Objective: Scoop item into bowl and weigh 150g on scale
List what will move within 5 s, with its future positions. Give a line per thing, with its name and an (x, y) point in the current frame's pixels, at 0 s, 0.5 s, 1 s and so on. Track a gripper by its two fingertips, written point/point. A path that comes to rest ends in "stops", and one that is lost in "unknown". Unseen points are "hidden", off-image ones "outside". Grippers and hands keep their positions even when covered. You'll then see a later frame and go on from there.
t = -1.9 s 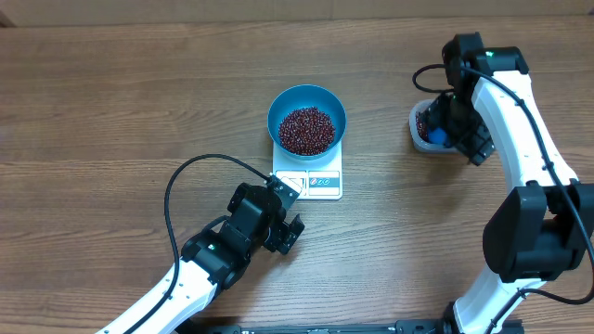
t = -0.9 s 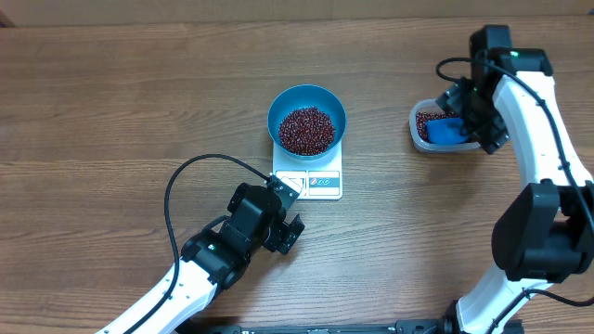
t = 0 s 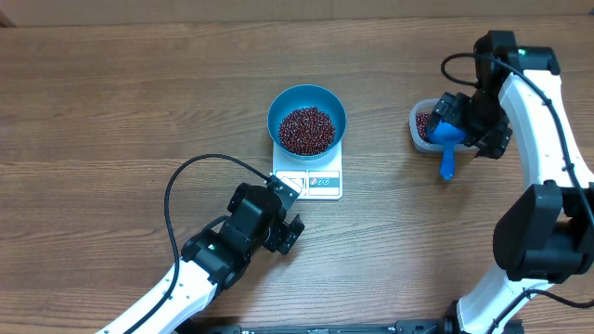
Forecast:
robot's left gripper: (258, 192)/(296, 218) (258, 192)/(296, 218) (258, 192)/(296, 218) (258, 192)/(296, 218) (258, 192)/(296, 218) (257, 194)/(294, 221) (257, 186)/(295, 208) (254, 176)/(291, 196) (258, 159)/(296, 180) (261, 126)/(302, 149) (257, 167)/(297, 191)
robot's right gripper: (432, 130)/(475, 150) (439, 126)/(489, 140) (460, 125)/(516, 140) stops

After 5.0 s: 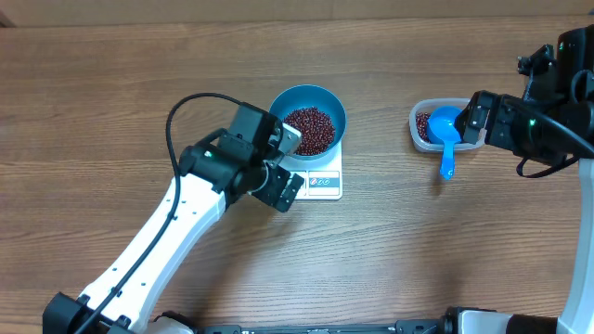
robot's left gripper: (257, 167)/(297, 191) (276, 149)/(317, 176) (218, 98)/(272, 123) (154, 114)/(217, 134) (132, 154)/(196, 166) (144, 178)/(201, 186) (162, 195)/(210, 196) stops
robot's right gripper: (460, 125)/(516, 140) (460, 125)/(516, 140) (460, 125)/(516, 140) (460, 125)/(516, 140) (460, 125)/(516, 140) (460, 125)/(516, 140) (460, 125)/(516, 140) (460, 125)/(516, 140) (460, 125)/(516, 140) (460, 125)/(516, 140) (469, 97)/(527, 110)

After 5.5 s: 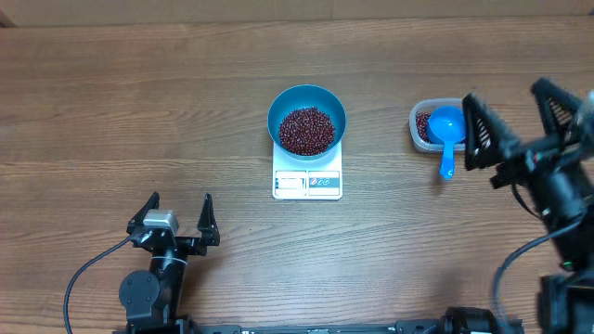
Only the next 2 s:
robot's right gripper: (470, 99)/(535, 81) (408, 184)/(457, 156) (417, 186)/(461, 180) (424, 185)/(470, 184) (423, 185)/(469, 184)

